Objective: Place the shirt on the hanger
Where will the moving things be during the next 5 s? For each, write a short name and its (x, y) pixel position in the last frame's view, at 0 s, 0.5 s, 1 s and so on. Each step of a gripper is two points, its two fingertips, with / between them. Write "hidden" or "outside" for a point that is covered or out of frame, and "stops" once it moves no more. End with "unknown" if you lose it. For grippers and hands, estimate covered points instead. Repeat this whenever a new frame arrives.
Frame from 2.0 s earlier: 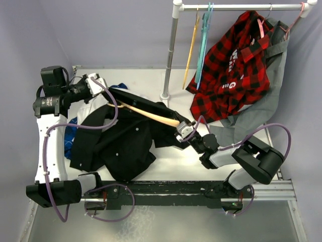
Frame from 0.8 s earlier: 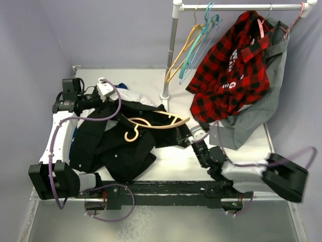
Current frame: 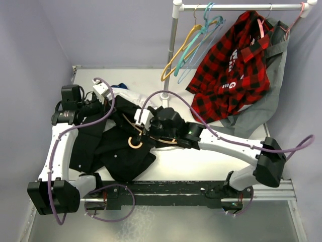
beige plastic hanger: (144, 131) (144, 131) (145, 130) (145, 129) (146, 128) (147, 125) (146, 122) (144, 123) (141, 122) (140, 121) (140, 117)
light blue wire hanger: (201, 46) (201, 46) (201, 47) (201, 47) (201, 47) (201, 47) (201, 47) (202, 44) (201, 41) (202, 38) (202, 37)
robot's left gripper: (116, 109)/(116, 109) (117, 110)/(117, 110) (118, 110)/(118, 110) (119, 110)/(119, 110) (117, 110)/(117, 110) (123, 107)/(123, 107) (128, 111)/(128, 111) (125, 120)/(125, 120) (128, 122)/(128, 122) (129, 123)/(129, 123) (112, 94)/(121, 112)
robot's right gripper: (140, 139)/(146, 120) (153, 143)/(157, 130) (152, 137)/(154, 129) (152, 137)/(152, 136) (153, 131)/(153, 131) (146, 125)/(146, 124) (145, 119)/(145, 119) (143, 119)/(143, 119) (140, 119)/(140, 119) (137, 115)/(137, 115) (139, 109)/(140, 109)

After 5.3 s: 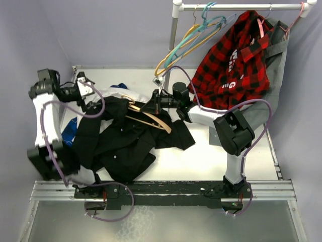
beige plastic hanger: (140, 115) (140, 115) (140, 115) (141, 114) (142, 114) (139, 113) (136, 111) (134, 110) (135, 111) stops
yellow hanger: (189, 46) (189, 46) (189, 46) (189, 46) (189, 46) (189, 47) (190, 48) (191, 48) (192, 46) (194, 44) (196, 46)
teal hanger: (196, 37) (196, 37) (196, 37) (196, 37) (196, 37) (199, 39) (202, 41) (205, 43) (210, 41) (214, 39) (215, 40)
light blue wire hanger: (202, 37) (202, 37) (202, 37) (202, 37) (202, 38) (212, 43) (224, 48) (234, 52) (238, 52) (241, 52) (236, 49)
robot's left gripper: (96, 84)/(102, 103) (120, 93)/(118, 111) (126, 95)/(123, 111) (129, 95)/(127, 110) (132, 108)/(131, 110) (125, 106)/(125, 107) (122, 106)/(121, 108) (122, 105)/(121, 107) (123, 105)/(123, 106) stops
robot's right gripper: (140, 110)/(140, 109) (140, 109)/(140, 109) (140, 109)/(140, 109) (140, 109)/(140, 109) (141, 109)/(141, 109) (149, 111)/(154, 102) (180, 112)/(188, 111) (172, 124)/(183, 112) (172, 119)/(179, 113) (169, 117)/(172, 115) (169, 112)/(171, 112)

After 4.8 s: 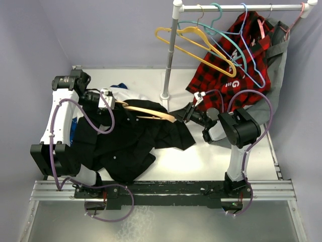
beige plastic hanger: (137, 111) (137, 112) (137, 112) (136, 108) (134, 104) (134, 102) (135, 102) (133, 102) (132, 101) (133, 99) (135, 110)
yellow hanger: (196, 46) (196, 44) (196, 48) (196, 49) (196, 50) (196, 50) (194, 50) (194, 50) (193, 49) (191, 49) (189, 49)
teal hanger: (214, 40) (215, 39) (215, 42) (215, 43) (214, 43) (213, 44) (211, 45) (209, 44) (206, 43) stops
light blue wire hanger: (240, 51) (229, 46) (238, 51) (237, 50) (235, 49) (234, 49) stops
robot's left gripper: (124, 107)/(124, 108) (125, 108)/(125, 110) (125, 108)/(125, 110) (125, 109)/(125, 110) (122, 102)/(122, 104) (120, 99)/(120, 100) (118, 100)/(118, 102) (115, 101)/(115, 103) (116, 99)/(116, 100) (118, 99)/(119, 100) (125, 104)/(126, 106)
robot's right gripper: (169, 113)/(171, 112) (166, 111)/(167, 110) (163, 110)/(165, 110) (163, 111)/(164, 111) (168, 112)/(168, 112) (170, 107)/(170, 107) (170, 104)/(170, 104) (171, 103)/(171, 103) (171, 104)/(171, 104) (157, 111)/(157, 111) (155, 123)/(155, 123)

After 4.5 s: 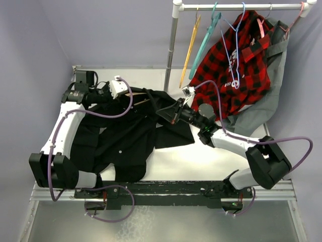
black button-up shirt: (125, 132) (125, 137) (125, 142) (124, 143) (123, 145) (124, 146) (125, 145) (125, 144) (125, 144) (126, 143) (130, 141)
beige plastic hanger: (133, 99) (135, 110) (137, 122) (137, 125) (135, 127) (135, 129) (135, 128) (133, 127) (138, 126) (148, 124) (155, 119)
robot's left gripper: (119, 99)/(119, 100) (126, 105)/(126, 106) (129, 120)/(129, 121) (129, 124)/(129, 125) (126, 125)/(125, 126) (125, 126)/(124, 128) (124, 126)/(124, 127) (126, 125)/(125, 127) (126, 110)/(126, 131) (93, 91)/(102, 108) (100, 98)/(113, 112)
robot's right gripper: (157, 112)/(157, 112) (154, 124)/(154, 123) (159, 142)/(166, 123) (164, 144)/(171, 123) (167, 142)/(172, 124) (157, 135)/(158, 129) (150, 134)/(151, 131) (139, 131)/(139, 128) (149, 136)/(149, 134) (165, 130)/(166, 128) (173, 127)/(174, 125)

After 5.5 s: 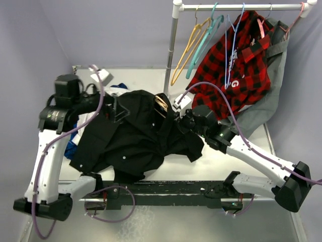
beige plastic hanger: (159, 107) (158, 106) (157, 106) (155, 111) (154, 116) (156, 120) (157, 124) (157, 124) (156, 114) (156, 112) (155, 111)
robot's left gripper: (117, 100)/(130, 111) (135, 104)/(148, 116) (148, 105)/(152, 109) (134, 96)/(134, 96) (144, 117)/(143, 118) (140, 116)/(140, 116) (133, 110)/(132, 119) (125, 96)/(129, 116) (124, 88)/(133, 107) (136, 90)/(138, 111) (141, 91)/(141, 108)
robot's right gripper: (174, 120)/(175, 118) (171, 118)/(173, 117) (170, 119)/(171, 117) (169, 124)/(170, 122) (171, 129)/(172, 127) (173, 131)/(174, 129) (176, 134)/(177, 132) (176, 133)/(177, 131) (175, 125)/(176, 124) (173, 124)/(175, 122) (172, 123)/(173, 121)

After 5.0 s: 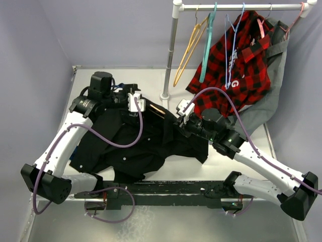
black button-up shirt: (135, 140) (135, 138) (136, 136) (137, 135) (137, 135) (137, 135) (137, 135) (138, 137) (139, 139) (141, 142) (144, 140)
beige plastic hanger: (154, 111) (154, 109) (158, 105) (162, 102) (163, 101) (163, 99) (165, 101) (164, 103) (167, 113) (168, 121) (172, 117)
robot's left gripper: (141, 91)/(141, 106) (143, 81)/(144, 90) (142, 82)/(145, 104) (131, 95)/(140, 111) (141, 94)/(151, 107) (149, 92)/(153, 97) (159, 103)/(159, 103) (160, 122)/(160, 122) (148, 102)/(147, 124) (145, 103)/(140, 124) (131, 88)/(135, 108)
robot's right gripper: (172, 123)/(173, 121) (172, 122)/(173, 121) (172, 120)/(173, 118) (177, 116)/(178, 115) (175, 116)/(176, 115) (175, 116)/(177, 115) (175, 116)/(177, 115) (173, 117)/(175, 116) (178, 124)/(180, 123) (180, 133)/(181, 131) (185, 128)/(187, 126)

